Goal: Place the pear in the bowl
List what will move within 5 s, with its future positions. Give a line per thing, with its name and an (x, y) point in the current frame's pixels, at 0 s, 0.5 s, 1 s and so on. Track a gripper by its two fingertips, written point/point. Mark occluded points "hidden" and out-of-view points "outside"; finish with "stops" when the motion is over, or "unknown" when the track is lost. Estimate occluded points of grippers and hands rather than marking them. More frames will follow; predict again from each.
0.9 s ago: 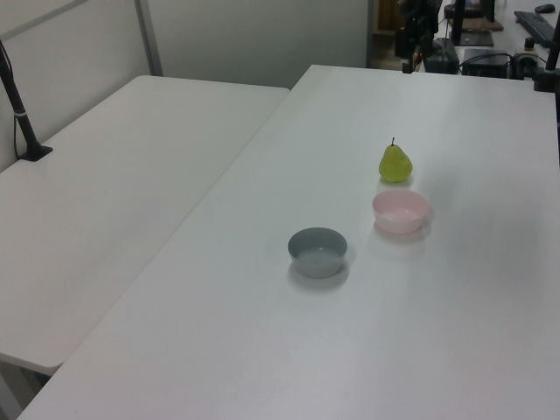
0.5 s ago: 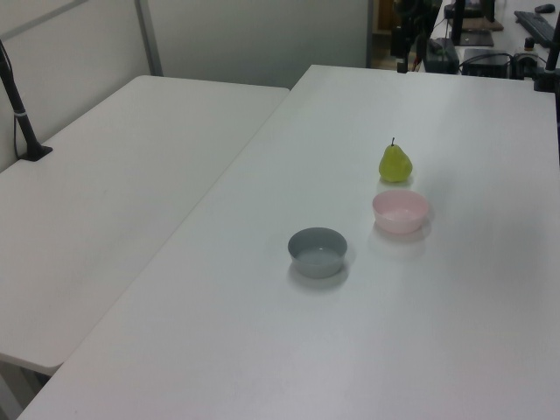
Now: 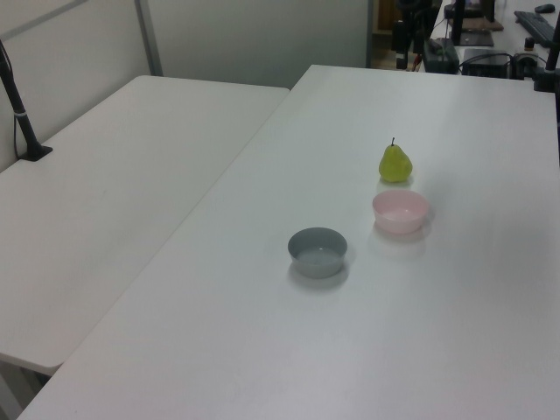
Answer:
green pear: (396, 165) (396, 165) (396, 165) (396, 165) (395, 163) (391, 151) (394, 115) (391, 132) (394, 155) (401, 181) (402, 200)
gripper: (418, 54)/(402, 69) (417, 73)/(406, 89) (408, 111)/(400, 130) (403, 145)/(397, 165) (400, 155)/(396, 175) (399, 155)/(396, 170) (400, 111)/(396, 125) (398, 118)/(397, 134) (398, 148)/(399, 166) (407, 179)/(409, 197) (408, 189)/(410, 208)

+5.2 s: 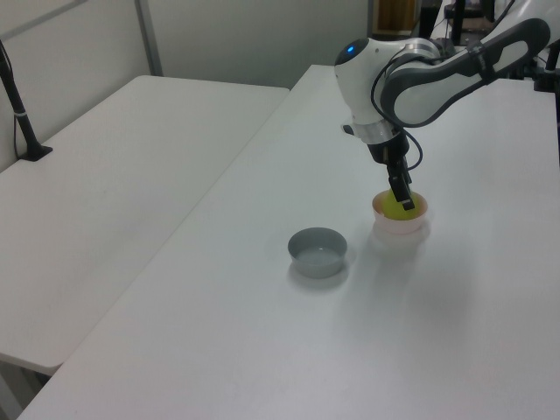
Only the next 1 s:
gripper: (407, 185)/(409, 208) (403, 169)/(403, 194) (409, 92)/(401, 111)

